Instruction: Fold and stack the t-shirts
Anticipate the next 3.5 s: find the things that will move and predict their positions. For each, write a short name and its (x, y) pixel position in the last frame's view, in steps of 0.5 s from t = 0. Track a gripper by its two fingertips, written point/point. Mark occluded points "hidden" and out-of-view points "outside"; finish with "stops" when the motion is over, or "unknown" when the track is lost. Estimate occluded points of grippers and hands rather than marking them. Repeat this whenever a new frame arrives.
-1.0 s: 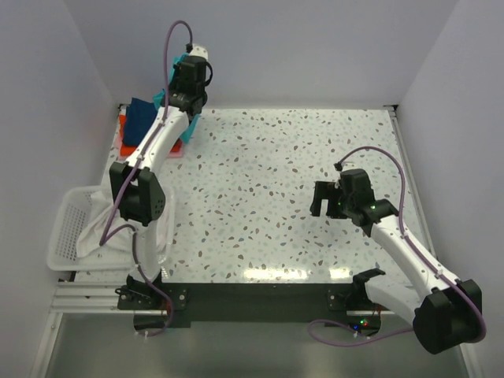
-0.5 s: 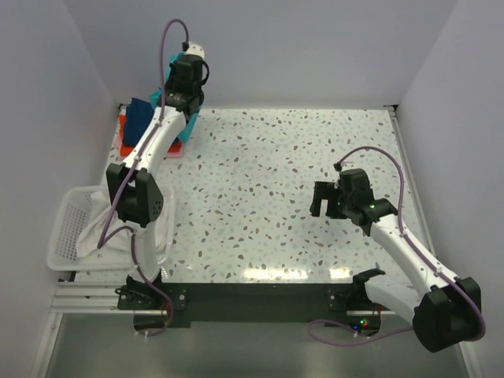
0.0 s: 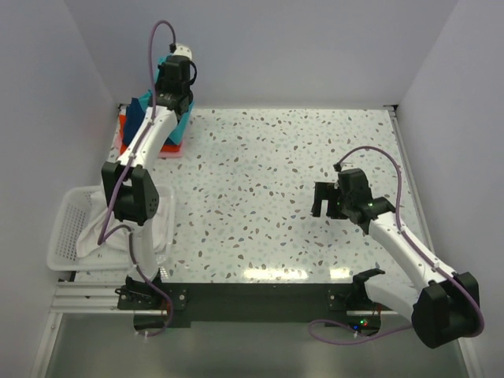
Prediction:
teal t-shirt: (165, 106) (158, 116) (156, 121) stops
robot's left gripper: (157, 87)/(158, 87) (142, 98)/(144, 98) (130, 109)/(140, 110) (114, 110)/(140, 106) (130, 109)/(156, 98) (187, 176)/(214, 169) (194, 218)/(221, 212) (192, 220)/(218, 213)
robot's right gripper: (313, 210)/(339, 211) (316, 210)/(343, 211) (318, 211)/(345, 212) (319, 208)/(347, 210) (319, 205)/(346, 207) (318, 203)/(345, 205) (320, 206)/(347, 210) (320, 212)/(346, 218)

